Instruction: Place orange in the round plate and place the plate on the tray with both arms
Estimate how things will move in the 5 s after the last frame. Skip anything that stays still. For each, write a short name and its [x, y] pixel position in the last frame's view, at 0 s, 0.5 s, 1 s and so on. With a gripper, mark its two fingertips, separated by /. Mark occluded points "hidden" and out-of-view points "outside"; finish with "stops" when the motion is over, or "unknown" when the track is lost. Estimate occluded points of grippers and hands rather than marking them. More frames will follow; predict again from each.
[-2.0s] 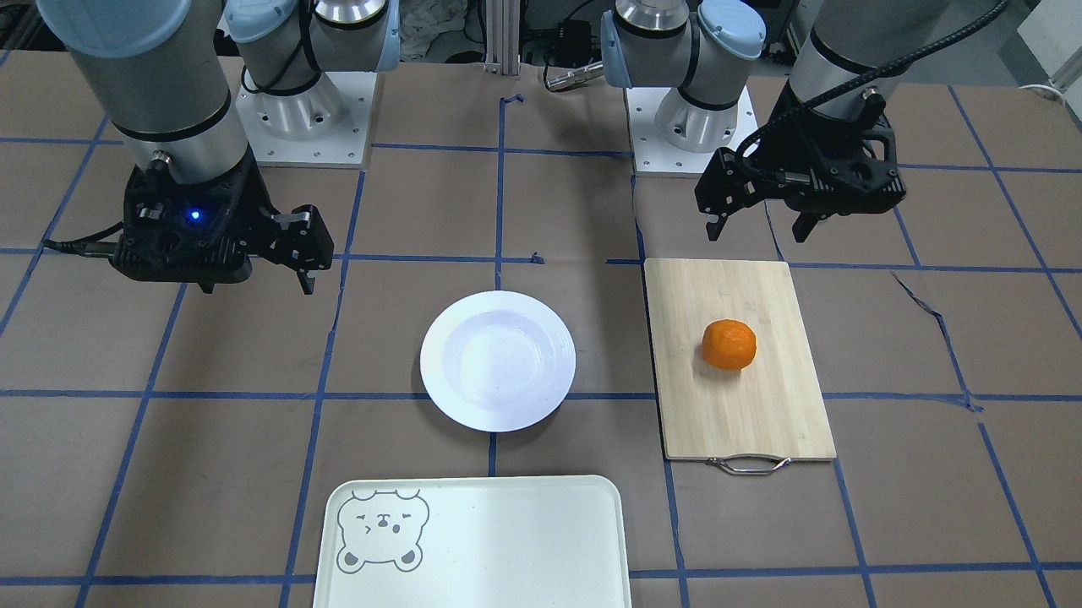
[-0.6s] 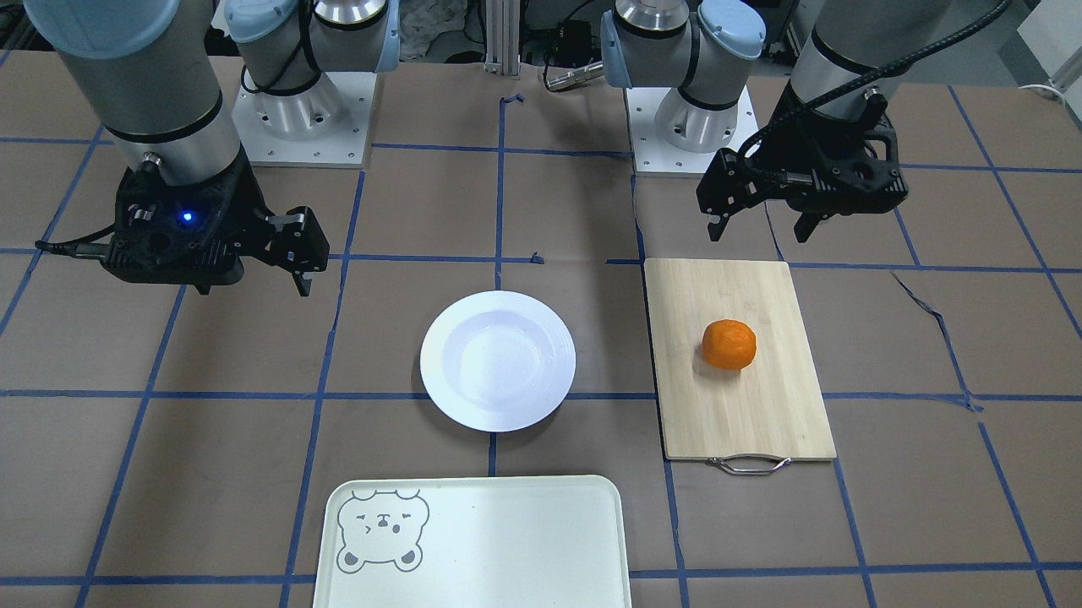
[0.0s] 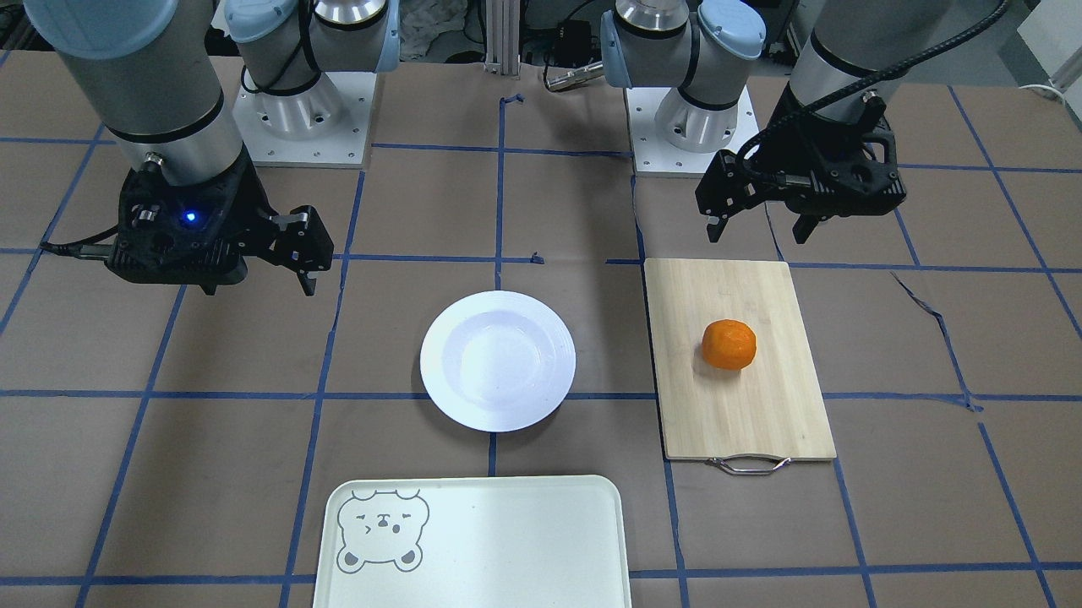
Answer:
orange: [729, 345] [729, 345] [729, 345] [729, 345] [729, 345] [729, 345] [729, 345] [729, 345] [680, 361] [631, 378] [570, 389]
robot's left gripper: [793, 237]/[715, 236] [796, 237]/[718, 238] [802, 250]/[726, 252] [818, 272]/[755, 282] [801, 304]/[743, 313] [788, 327]/[731, 334] [763, 342]/[708, 344] [755, 348]/[702, 349] [753, 352]/[710, 353] [724, 383]/[675, 385] [596, 391]/[546, 393]

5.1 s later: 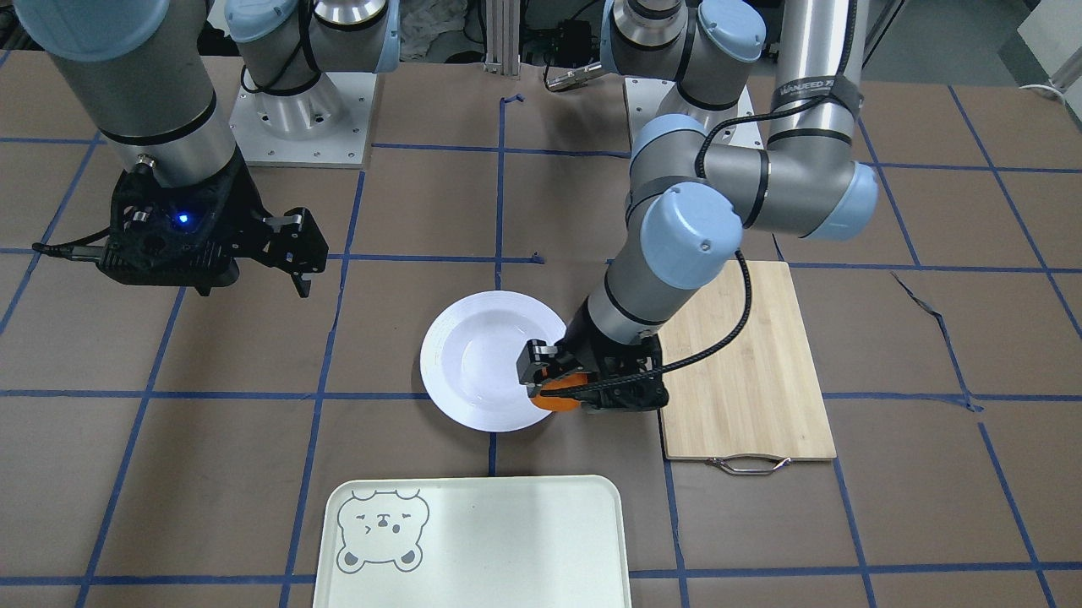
orange: [558, 387] [514, 370] stops
robot's left gripper: [586, 388]/[537, 390] [529, 371]/[483, 375] [536, 367]/[476, 372] [645, 373]/[580, 383] [787, 299]/[713, 309] [818, 242]/[744, 254] [818, 225]/[744, 237] [820, 223]/[745, 234] stops
robot's right gripper: [302, 292]/[213, 291] [302, 292]/[212, 291] [299, 293]/[210, 291] [298, 295]/[210, 293] [360, 315]/[286, 320] [422, 341]/[366, 346] [459, 348]/[408, 353] [469, 346]/[420, 352] [471, 349]/[423, 352] [478, 350]/[436, 352] [475, 354]/[445, 355]

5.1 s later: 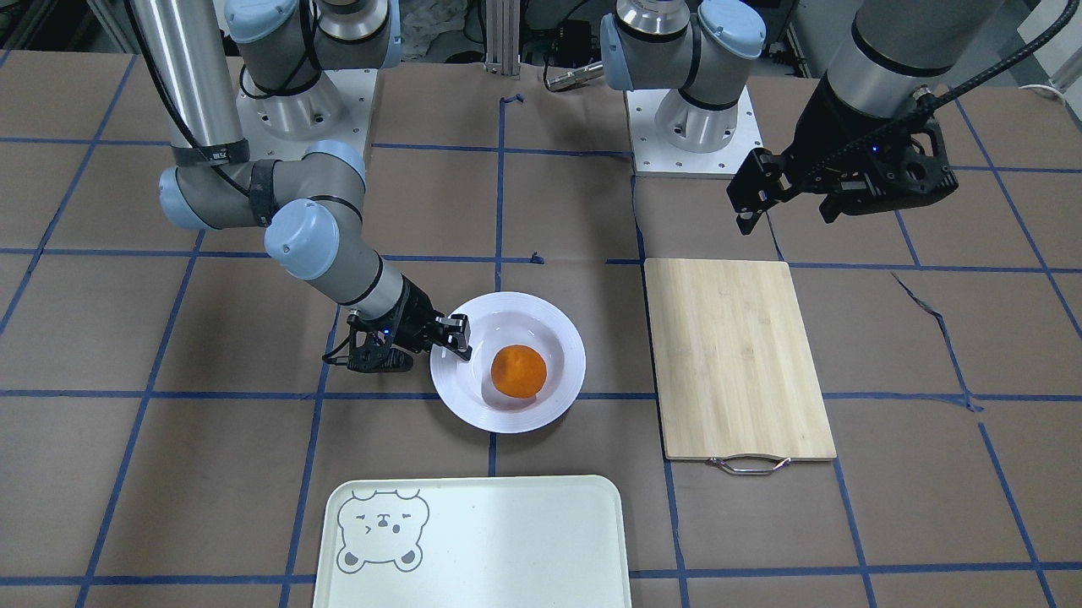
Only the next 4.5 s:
orange: [519, 372] [527, 381] [522, 437] [515, 500] [509, 563] [514, 571] [509, 571] [484, 581] [477, 586] [477, 589]
white round plate: [507, 361] [506, 367] [500, 417] [494, 473] [488, 529] [485, 547] stops
robot's right gripper: [473, 354]/[448, 356] [463, 359]/[459, 360] [466, 371]/[463, 371] [447, 440]/[444, 440] [437, 535]/[433, 534] [434, 541]/[427, 540] [419, 556]/[378, 546] [370, 521]/[308, 509] [328, 363]/[231, 362] [313, 296]/[219, 301]

